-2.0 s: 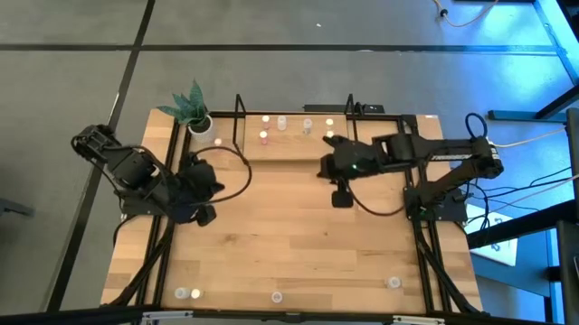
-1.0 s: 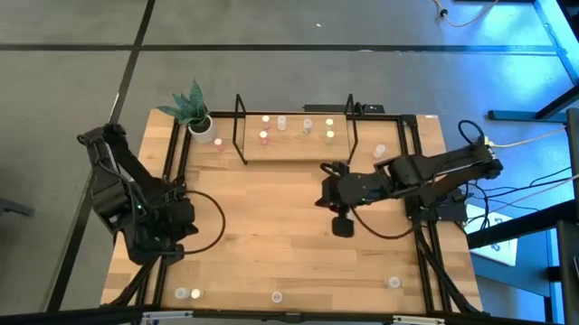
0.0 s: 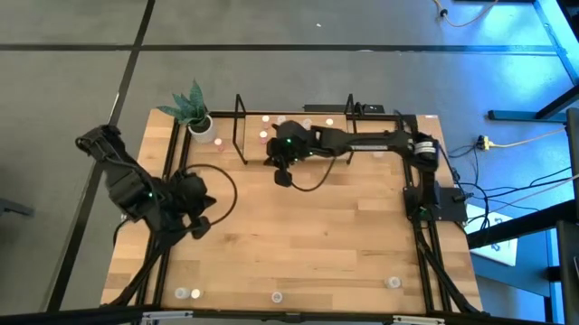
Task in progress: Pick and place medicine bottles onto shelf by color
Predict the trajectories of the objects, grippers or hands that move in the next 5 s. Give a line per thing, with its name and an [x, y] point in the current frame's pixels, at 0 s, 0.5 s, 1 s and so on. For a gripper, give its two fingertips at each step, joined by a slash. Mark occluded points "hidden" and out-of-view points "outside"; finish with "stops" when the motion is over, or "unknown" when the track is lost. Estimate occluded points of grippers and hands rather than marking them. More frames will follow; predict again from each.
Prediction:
robot's left gripper: [215, 201]/[216, 201] [220, 192]/[220, 192] [222, 180]/[223, 181] [223, 180]/[223, 180] [222, 179]/[223, 181] [222, 180]/[222, 180] [218, 190]/[219, 191] [202, 221]/[202, 221] [190, 236]/[190, 237] [192, 243]/[192, 244] [192, 242]/[192, 244]
robot's right gripper: [264, 163]/[264, 163] [261, 157]/[261, 157] [262, 148]/[262, 148] [263, 144]/[263, 144] [263, 139]/[263, 139] [263, 141]/[263, 141] [272, 157]/[272, 157] [287, 196]/[287, 195] [299, 228]/[299, 228] [327, 251]/[327, 250] [329, 258]/[329, 258]

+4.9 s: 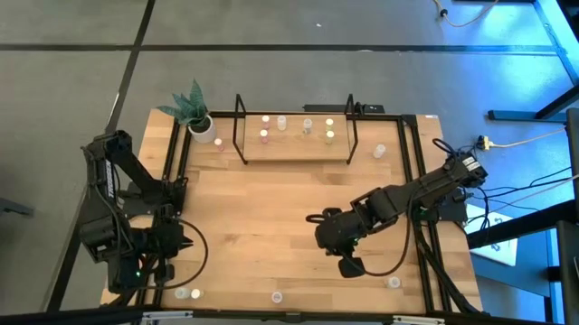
robot's left gripper: [192, 243]/[192, 244] [192, 241]/[192, 243] [194, 241]/[194, 243] [201, 254]/[200, 256] [219, 262]/[218, 265] [226, 258]/[226, 260] stops
robot's right gripper: [328, 256]/[328, 256] [350, 271]/[350, 271] [373, 277]/[374, 276] [376, 278]/[381, 268] [375, 279]/[381, 267] [374, 278]/[380, 266] [372, 279]/[378, 267] [366, 285]/[371, 274] [366, 283]/[372, 271] [364, 284]/[372, 266] [370, 286]/[375, 266]

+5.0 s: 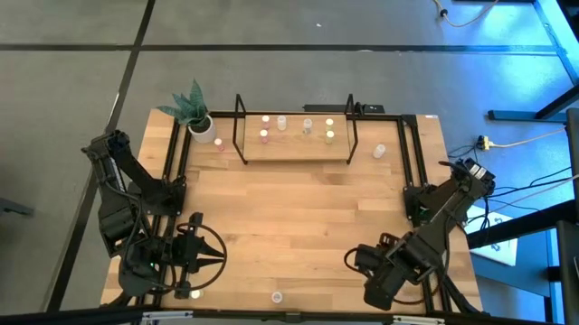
robot's left gripper: [226, 258]/[226, 260] [226, 258]/[226, 260] [226, 258]/[226, 260] [226, 258]/[226, 260] [226, 258]/[226, 260] [226, 258]/[226, 260] [226, 258]/[226, 260] [226, 258]/[226, 260] [226, 258]/[226, 260] [226, 258]/[226, 260] [243, 234]/[243, 236]
robot's right gripper: [370, 286]/[375, 266] [391, 295]/[396, 275] [397, 296]/[405, 278] [389, 292]/[399, 277] [389, 291]/[398, 276] [390, 287]/[398, 274] [391, 284]/[396, 277] [377, 281]/[383, 273] [346, 263]/[351, 255] [331, 246]/[336, 238] [327, 239]/[333, 231]

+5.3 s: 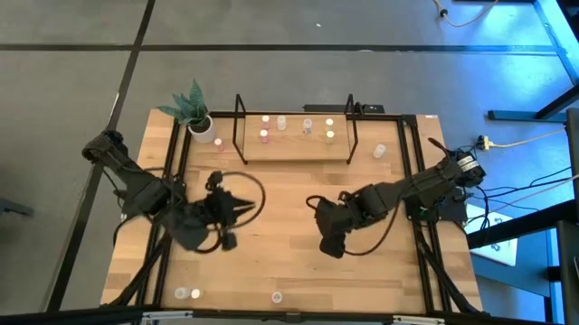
robot's left gripper: [255, 204]/[255, 206] [261, 184]/[262, 186] [259, 180]/[260, 181] [258, 179]/[259, 181] [258, 179]/[259, 181] [258, 179]/[259, 181] [258, 180]/[259, 182] [258, 185]/[259, 187] [262, 187]/[263, 188] stops
robot's right gripper: [326, 234]/[330, 225] [322, 205]/[322, 196] [316, 198]/[316, 189] [316, 202]/[316, 193] [312, 202]/[313, 194] [312, 204]/[313, 192] [312, 206]/[313, 192] [315, 197]/[317, 182] [324, 196]/[325, 180] [322, 206]/[320, 189] [312, 209]/[308, 194]

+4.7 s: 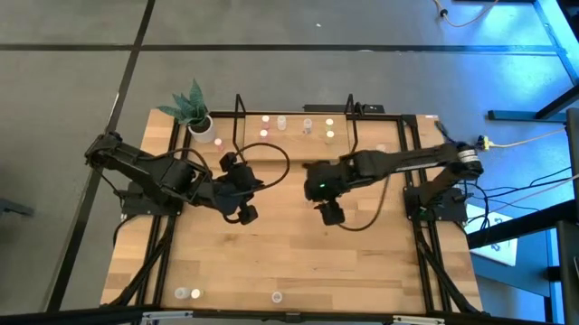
robot's right gripper: [315, 208]/[311, 192] [311, 207]/[308, 192] [310, 202]/[307, 188] [314, 205]/[311, 191] [310, 205]/[308, 191] [309, 203]/[308, 195] [303, 189]/[302, 180] [304, 152]/[307, 144] [305, 143]/[308, 135] stops

